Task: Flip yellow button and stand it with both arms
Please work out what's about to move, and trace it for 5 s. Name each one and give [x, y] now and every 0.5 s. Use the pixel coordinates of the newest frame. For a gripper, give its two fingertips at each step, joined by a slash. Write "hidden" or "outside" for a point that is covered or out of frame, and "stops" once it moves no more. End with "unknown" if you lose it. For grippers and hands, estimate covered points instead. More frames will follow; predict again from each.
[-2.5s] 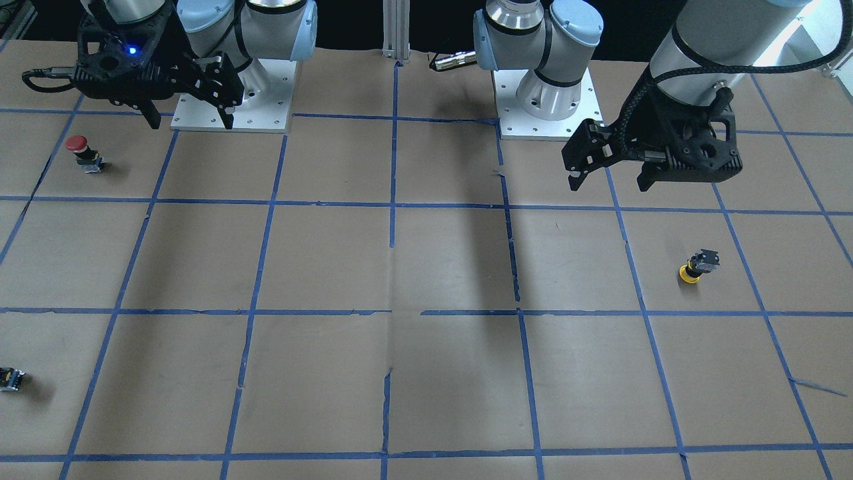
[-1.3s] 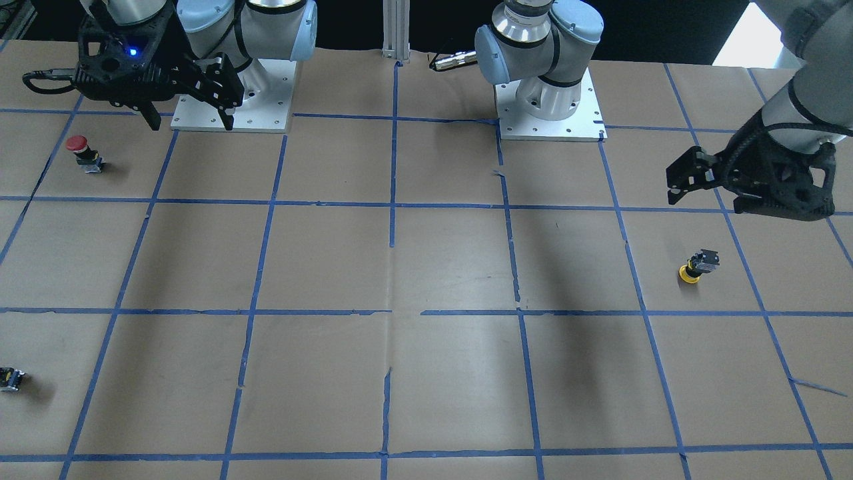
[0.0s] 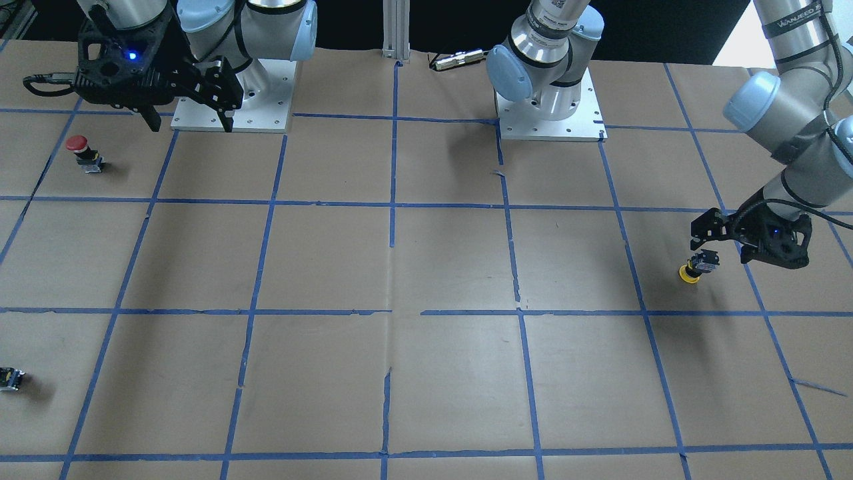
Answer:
yellow push button: [698, 265] [698, 265] [698, 265] [689, 262] [635, 240] [581, 219] [526, 196] [459, 143] [414, 106] [408, 100] [403, 95]
robot's left gripper: [739, 259]/[693, 247] [729, 265]/[684, 253] [723, 267]/[689, 258] [718, 269]/[699, 264] [718, 268]/[699, 263] [644, 262]/[626, 255] [545, 198]/[534, 185] [465, 143]/[458, 123] [426, 110]/[422, 86] [418, 102]/[413, 78] [417, 103]/[413, 79]
robot's right gripper: [227, 128]/[161, 127] [227, 129]/[161, 128] [225, 131]/[161, 128] [225, 136]/[165, 125] [251, 144]/[205, 123] [279, 144]/[250, 117] [284, 147]/[271, 118] [307, 128]/[298, 104] [341, 101]/[331, 84] [367, 93]/[352, 75] [372, 97]/[359, 80]

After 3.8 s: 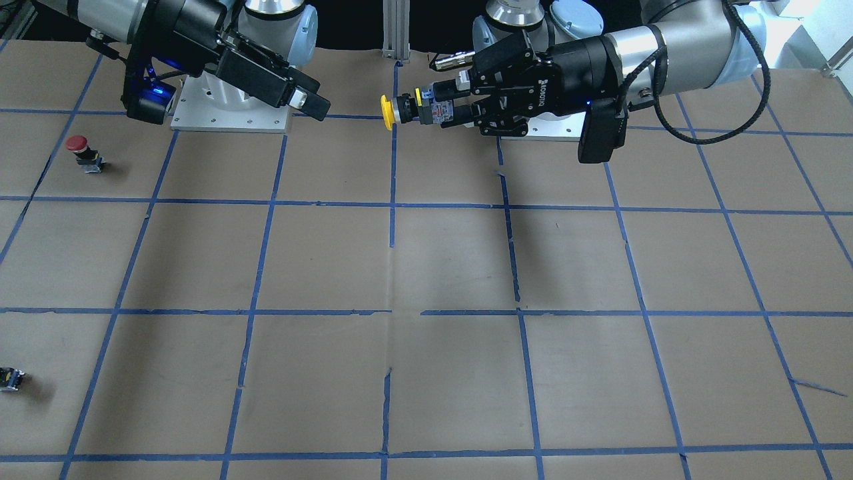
yellow push button: [416, 108] [410, 102] [405, 97] [399, 91] [400, 88] [402, 84] [363, 105] [300, 141] [238, 172] [181, 195] [124, 218]
robot's left gripper: [437, 118]/[432, 96] [418, 103]/[414, 79] [417, 103]/[413, 79] [417, 101]/[413, 76] [416, 99]/[413, 74] [417, 101]/[413, 76] [431, 114]/[423, 60] [458, 144]/[435, 103] [516, 174]/[474, 152] [592, 188]/[536, 175] [604, 185]/[541, 178]
robot's right gripper: [327, 110]/[318, 91] [364, 92]/[350, 75] [370, 98]/[356, 80] [376, 96]/[365, 83] [376, 96]/[367, 84] [378, 93]/[372, 84] [373, 94]/[367, 85] [275, 145]/[277, 134] [217, 176]/[209, 166] [141, 206]/[128, 191] [80, 220]/[66, 203]

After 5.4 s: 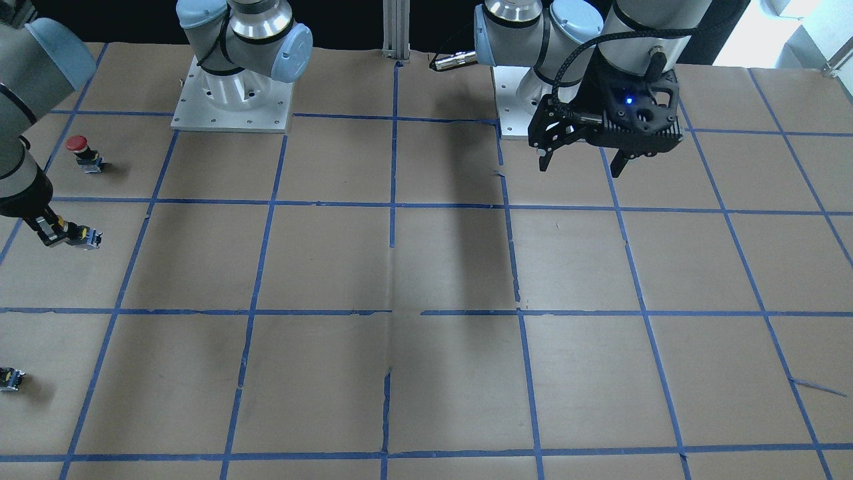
yellow push button: [80, 236] [59, 244] stops
robot's left gripper: [608, 173]/[544, 167] [636, 162]/[573, 157] [654, 163]/[590, 160] [642, 163]/[577, 159] [637, 162]/[573, 157] [635, 163]/[571, 157] [637, 164]/[573, 158] [639, 164]/[574, 158] stops
robot's right gripper: [60, 238]/[47, 220] [41, 248]/[29, 229] [29, 257]/[18, 238] [33, 258]/[22, 239] [34, 258]/[22, 240] [33, 257]/[20, 238] [37, 263]/[14, 231] [46, 261]/[9, 224] [49, 240]/[3, 207] [135, 194]/[79, 173] [225, 131]/[163, 122]

